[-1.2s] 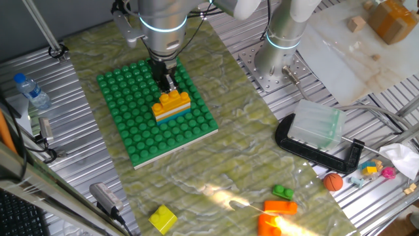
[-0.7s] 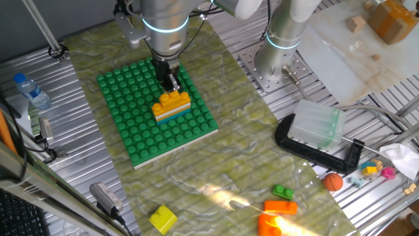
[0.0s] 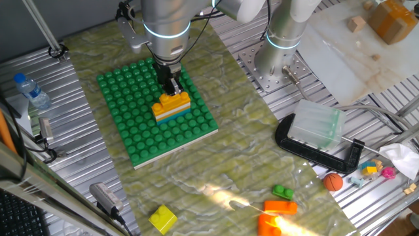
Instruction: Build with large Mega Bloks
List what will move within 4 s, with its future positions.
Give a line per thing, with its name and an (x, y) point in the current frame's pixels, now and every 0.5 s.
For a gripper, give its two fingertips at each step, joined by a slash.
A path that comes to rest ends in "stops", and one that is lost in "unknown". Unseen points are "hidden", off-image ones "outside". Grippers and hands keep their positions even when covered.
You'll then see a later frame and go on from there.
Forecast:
gripper: (168, 93)/(168, 93) (168, 93)/(168, 93) (168, 93)/(168, 93) (168, 93)/(168, 93) (173, 93)/(173, 93) (175, 96)/(175, 96) stops

